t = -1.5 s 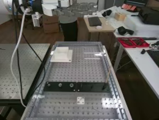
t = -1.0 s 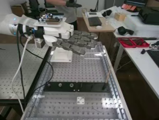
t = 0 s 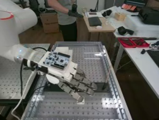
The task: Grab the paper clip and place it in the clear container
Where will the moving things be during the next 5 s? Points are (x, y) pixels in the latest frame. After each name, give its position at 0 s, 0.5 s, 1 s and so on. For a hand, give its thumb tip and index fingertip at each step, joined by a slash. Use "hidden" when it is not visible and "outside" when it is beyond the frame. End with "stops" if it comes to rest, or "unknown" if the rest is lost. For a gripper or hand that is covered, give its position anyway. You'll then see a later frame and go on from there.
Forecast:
five-fingered robot hand: (84, 76)/(96, 86) (87, 82)/(99, 92) (90, 88)/(102, 98) (91, 88)/(103, 98) (92, 90)/(102, 99) (92, 91)/(102, 99) (92, 92)/(99, 98) (92, 92)/(97, 98) stops
human hand in black glove on the left: (79, 14)/(83, 16) (81, 17)/(85, 19) (82, 19)/(86, 22) (83, 21)/(87, 23) (83, 22)/(87, 24) (84, 23)/(88, 25) stops

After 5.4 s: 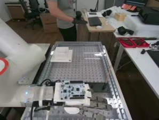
five-fingered robot hand: (93, 91)/(100, 98) (88, 71)/(96, 77) (84, 46)/(89, 49) (82, 33)/(89, 36) (85, 32)/(91, 33) (89, 34)/(94, 34) (93, 39)/(98, 39) (93, 42)/(99, 42) (94, 44)/(101, 44) (92, 42)/(100, 42) (85, 33)/(97, 33)
human hand in black glove on the left: (84, 20)/(88, 22) (81, 12)/(85, 14) (79, 8)/(83, 9) (80, 5)/(83, 6) (82, 6)/(85, 7) (83, 8)/(87, 9) (84, 10)/(88, 11) (84, 10)/(87, 11) (84, 10)/(87, 11) (83, 10)/(87, 11) outside
bare human hand on the right: outside outside outside outside outside outside outside outside outside (86, 19)/(89, 21) (88, 21)/(92, 21)

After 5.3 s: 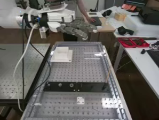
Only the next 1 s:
five-fingered robot hand: (81, 27)/(96, 27) (78, 21)/(94, 20) (76, 18)/(91, 16)

